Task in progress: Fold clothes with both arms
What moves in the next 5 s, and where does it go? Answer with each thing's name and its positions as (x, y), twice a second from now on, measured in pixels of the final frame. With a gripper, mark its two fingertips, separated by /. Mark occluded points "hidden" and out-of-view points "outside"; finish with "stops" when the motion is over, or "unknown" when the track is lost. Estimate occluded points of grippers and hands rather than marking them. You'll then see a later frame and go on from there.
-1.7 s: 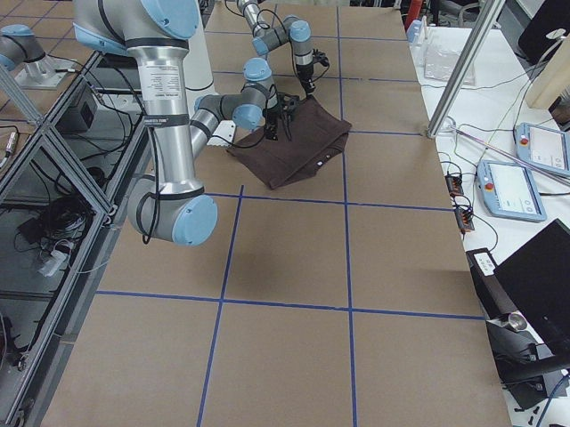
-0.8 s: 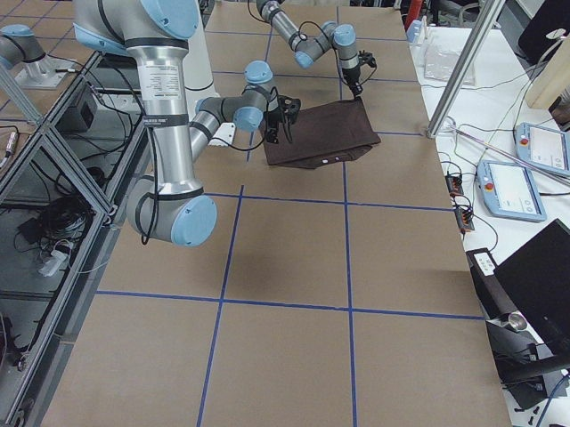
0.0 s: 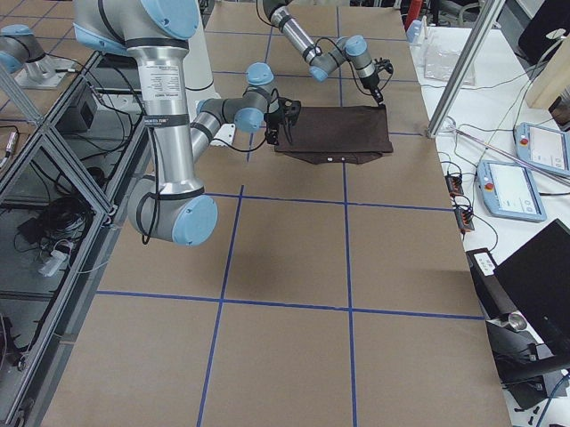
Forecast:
robot's left gripper: (381, 107)/(381, 107) (380, 101)/(385, 108) (365, 90)/(369, 99) (349, 73)/(351, 81) stops
robot's right gripper: (283, 125)/(277, 144) (286, 123)/(280, 142) (292, 130)/(287, 147) (292, 133)/(290, 147) (281, 139)/(280, 152) (279, 144)/(279, 156) (278, 146)/(278, 158) (279, 149)/(279, 160) (283, 151)/(282, 163) (282, 156)/(282, 168) (287, 154)/(286, 167)

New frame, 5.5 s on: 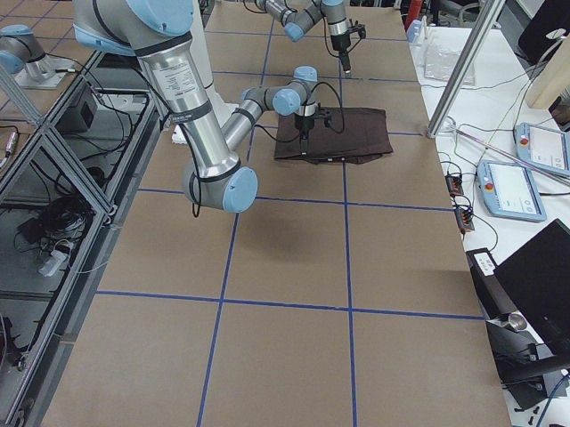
robot's right gripper: (303, 146)/(303, 158) (321, 141)/(322, 154) (332, 144)/(334, 156) (333, 149)/(335, 161) (337, 154)/(338, 166) (338, 148)/(340, 161) (328, 143)/(330, 155) (325, 148)/(327, 161) (328, 154)/(330, 167) (336, 162)/(337, 175) (340, 161)/(343, 174)

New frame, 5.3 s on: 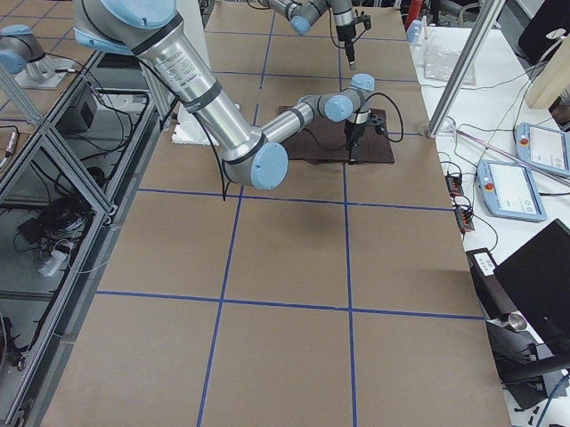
robot's left gripper: (351, 62)/(352, 70) (333, 72)/(337, 78) (300, 96)/(309, 101) (282, 103)/(291, 110) (277, 105)/(286, 112) (277, 106)/(286, 112) (279, 108)/(284, 112) (282, 110)/(282, 110) (279, 104)/(280, 104) stops
robot's right gripper: (348, 150)/(350, 164) (339, 132)/(340, 148) (322, 122)/(320, 139) (319, 122)/(316, 139) (318, 122)/(316, 139) (318, 122)/(315, 139) (318, 123)/(315, 139) (318, 124)/(315, 141) (309, 127)/(303, 143) (289, 131)/(277, 145) (282, 136)/(270, 149)

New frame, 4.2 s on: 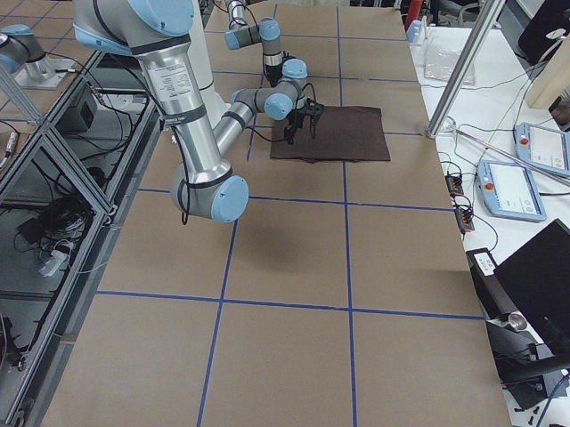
dark brown T-shirt: (330, 133) (329, 133) (329, 133) (329, 133) (329, 133) (328, 133) (328, 134) (328, 134) (327, 134) (323, 132) (310, 129)
robot's left gripper: (279, 103)/(279, 104) (278, 103)/(279, 104) (278, 104)/(278, 104) (278, 103)/(278, 104) (278, 103)/(279, 104) (278, 103)/(279, 104) (279, 103)/(279, 103) (279, 103)/(279, 103) (279, 103)/(279, 103) (275, 99)/(275, 99) (254, 89)/(255, 89)
robot's right gripper: (300, 128)/(292, 144) (284, 133)/(272, 146) (284, 138)/(273, 150) (286, 143)/(274, 155) (282, 148)/(270, 160) (281, 149)/(269, 161) (281, 148)/(270, 159) (279, 150)/(275, 155) (281, 148)/(280, 149) (279, 138)/(278, 138) (263, 127)/(262, 128)

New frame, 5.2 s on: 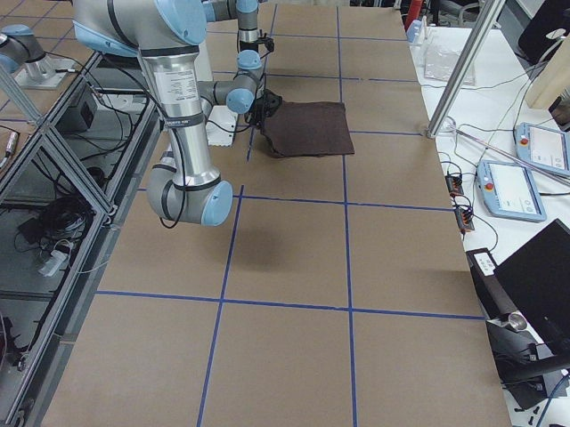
dark brown T-shirt: (304, 127) (311, 127) (319, 128) (324, 129) stops
robot's left gripper: (252, 87)/(252, 87) (278, 84)/(278, 84) (305, 87)/(305, 87) (322, 90)/(323, 90) (347, 85)/(351, 90) (351, 67)/(356, 75) (360, 12)/(358, 22) outside outside outside outside
robot's right gripper: (260, 126)/(259, 127) (286, 124)/(285, 125) (318, 132)/(317, 133) (337, 137)/(336, 137) (360, 134)/(353, 142) (376, 134)/(366, 149) (376, 175)/(375, 194) (332, 241)/(336, 269) (308, 270)/(310, 302) (304, 277)/(301, 310) (304, 279)/(300, 313)

